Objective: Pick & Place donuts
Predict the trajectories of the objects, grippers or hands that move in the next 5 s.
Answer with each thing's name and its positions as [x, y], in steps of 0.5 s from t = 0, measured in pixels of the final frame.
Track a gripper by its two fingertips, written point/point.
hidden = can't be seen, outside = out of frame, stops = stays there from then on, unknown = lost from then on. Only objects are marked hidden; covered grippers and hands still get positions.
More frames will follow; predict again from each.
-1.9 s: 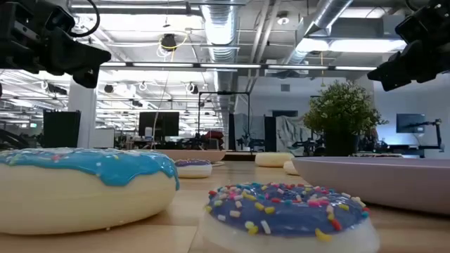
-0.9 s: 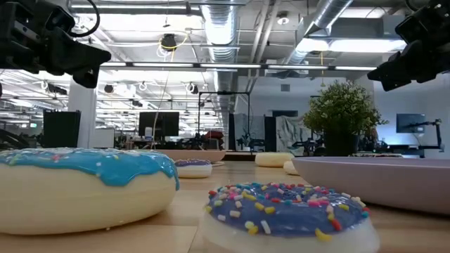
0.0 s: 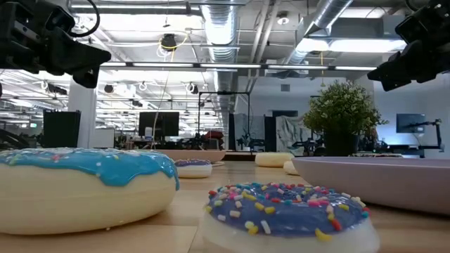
light blue frosted donut: hidden hidden hidden hidden hidden hidden hidden hidden hidden [110, 154] [133, 149]
robot's left gripper: [108, 57]/[108, 57] [109, 58]/[108, 58] [119, 56]/[119, 56] [149, 47]/[149, 47] [151, 56]/[151, 56] [137, 97]/[135, 93] [122, 142]/[114, 142] [122, 155]/[112, 159] [115, 176]/[103, 183] [123, 163]/[116, 165] [185, 116]/[184, 116]

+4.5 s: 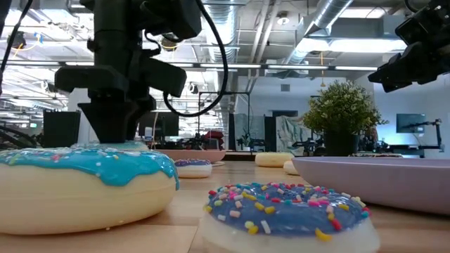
light blue frosted donut: [110, 154] [133, 149] [155, 144] [178, 139] [178, 143] [179, 147] [179, 150] [179, 150] [179, 150] [183, 153] [183, 153]
robot's left gripper: [123, 163]/[116, 165] [185, 116]/[184, 116] [182, 140]/[184, 139] [178, 143]/[180, 144] [179, 142]/[181, 144] [179, 152]/[181, 154] [179, 152]/[181, 154] [179, 152]/[181, 154] [177, 149]/[181, 153] [176, 129]/[181, 132] [172, 100]/[175, 100]

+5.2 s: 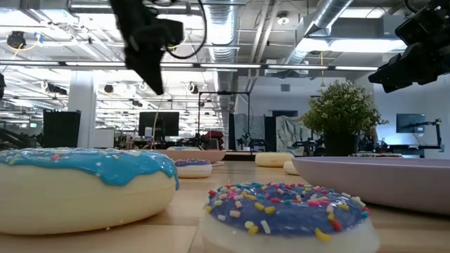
robot's left gripper: [160, 95]/[161, 95] [121, 111]/[121, 111] [113, 129]/[113, 129] [120, 117]/[120, 117] [107, 125]/[107, 125] [117, 115]/[117, 115] [118, 94]/[118, 94] [115, 94]/[115, 94] stops
robot's right gripper: [370, 81]/[370, 81] [369, 80]/[369, 80] [364, 64]/[364, 64] [361, 54]/[361, 54] [328, 61]/[328, 61] [282, 57]/[282, 57] [273, 97]/[279, 101] [278, 136]/[295, 140] [285, 138]/[294, 140] [278, 138]/[295, 139] [284, 163]/[306, 158]

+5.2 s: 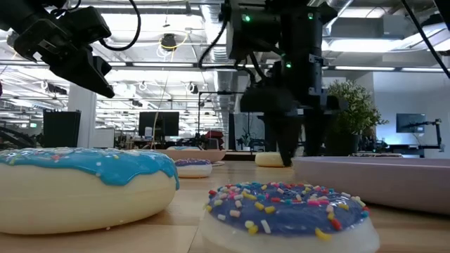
white donut with dark drizzle: [308, 166] [300, 166] [297, 166] [300, 155] [320, 121] [396, 146] [401, 160] [392, 162] [386, 148] [391, 155] hidden
lavender plate: [397, 183] [397, 183] [397, 183] [397, 183] [397, 183] [397, 183] [409, 181] [418, 179] stops
robot's right gripper: [290, 166]/[311, 160] [296, 166]/[308, 163] [295, 165]/[300, 164] [296, 153]/[296, 153] [321, 92]/[321, 92] [406, 119]/[406, 119] [381, 133]/[381, 133] [394, 128]/[394, 128] [383, 132]/[384, 132] [395, 142]/[398, 145] [382, 104]/[397, 123]

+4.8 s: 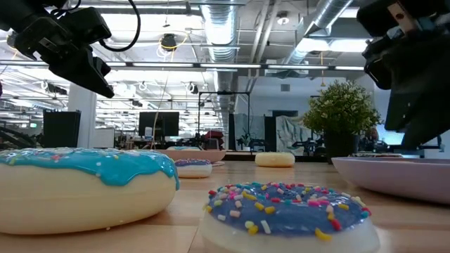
chocolate frosted donut: [376, 162] [376, 162] [376, 162] [376, 162] [376, 162] [376, 162] [377, 162] [350, 144] [282, 115] [214, 107] [203, 135]
robot's right gripper: [395, 134]/[409, 148] [354, 86]/[359, 96] [323, 105]/[324, 105] [371, 106]/[371, 106] [384, 123]/[396, 121] [376, 153]/[399, 149] [380, 170]/[399, 169] [370, 163]/[379, 163] [251, 74]/[257, 82] [205, 101]/[211, 104] [204, 141]/[211, 143]

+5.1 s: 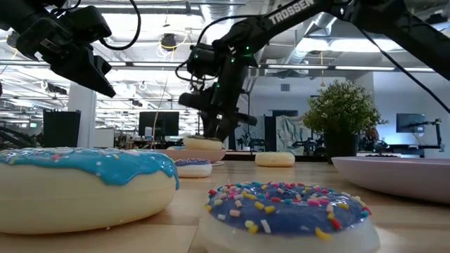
robot's left gripper: [114, 95]/[114, 95] [115, 95]/[115, 95] [115, 95]/[115, 95] [115, 95]/[115, 95] [115, 95]/[115, 95] [113, 93]/[113, 93] [127, 76]/[127, 76] [163, 82]/[163, 82] [205, 110]/[196, 109] [206, 126]/[197, 126] [204, 161]/[201, 166]
robot's right gripper: [206, 147]/[212, 148] [207, 147]/[213, 148] [204, 146]/[212, 148] [203, 146]/[218, 148] [214, 109]/[228, 114] [236, 70]/[239, 72] [310, 77]/[310, 78] [324, 88]/[324, 88] [346, 86]/[346, 86] [357, 68]/[357, 68] [359, 69]/[359, 69]

